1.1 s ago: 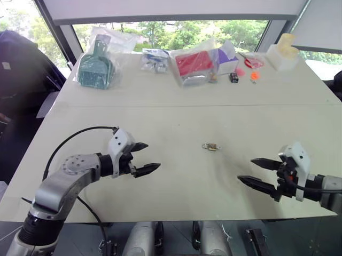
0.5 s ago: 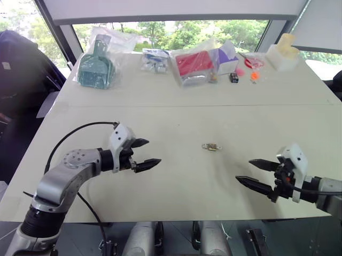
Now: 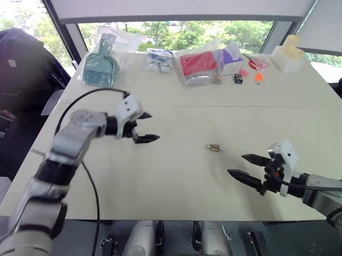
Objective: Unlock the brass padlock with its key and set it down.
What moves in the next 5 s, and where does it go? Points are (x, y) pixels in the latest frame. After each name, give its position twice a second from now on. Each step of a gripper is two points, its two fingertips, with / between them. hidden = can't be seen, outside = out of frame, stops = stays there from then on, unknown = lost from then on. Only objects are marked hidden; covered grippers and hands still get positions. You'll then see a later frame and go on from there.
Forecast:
brass padlock: (213, 147) (214, 148) (214, 148) (209, 143) (200, 130) (193, 98) (192, 99) (193, 98) (192, 95) (192, 91) (192, 96)
small silver key: (222, 149) (223, 149) (223, 149) hidden hidden (204, 95) (204, 95) hidden hidden hidden (203, 94)
left gripper: (152, 116)/(160, 137) (209, 123)/(210, 144) (217, 137)/(216, 157) (214, 138)/(213, 153) (206, 127)/(206, 135) (200, 92)/(201, 103) (200, 92)/(201, 103) (201, 92)/(202, 103) (200, 88)/(200, 99) (199, 83)/(199, 95) (200, 89)/(200, 101)
right gripper: (241, 156)/(227, 170) (245, 150)/(228, 162) (253, 152)/(233, 163) (250, 149)/(230, 158) (241, 137)/(223, 143) (217, 103)/(209, 101) (204, 96)/(199, 96) (203, 94)/(200, 95) (201, 89)/(199, 91) (205, 84)/(202, 85) (218, 91)/(212, 90)

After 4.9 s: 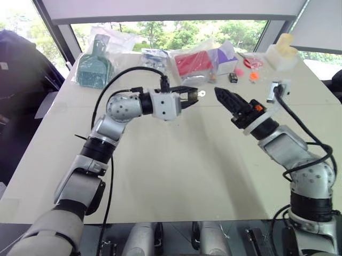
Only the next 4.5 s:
brass padlock: (190, 96) (198, 97) (199, 104) (200, 106) (201, 109) (200, 109) (196, 108) (193, 108) (200, 122) (200, 139)
small silver key: (201, 94) (211, 94) (212, 101) hidden hidden hidden hidden hidden hidden hidden
left gripper: (198, 89)/(199, 100) (207, 90)/(206, 102) (209, 97)/(206, 109) (201, 90)/(201, 108) (193, 84)/(196, 107) (190, 80)/(195, 107) (191, 80)/(196, 105) (192, 79)/(197, 103) (165, 116)/(169, 134) (170, 130)/(175, 150)
right gripper: (219, 89)/(214, 87) (213, 99)/(203, 100) (206, 100)/(201, 102) (205, 103)/(201, 105) (204, 105)/(201, 107) (203, 107)/(200, 108) (199, 107)/(197, 108) (197, 107)/(194, 108) (203, 121)/(200, 123) (202, 136)/(200, 138)

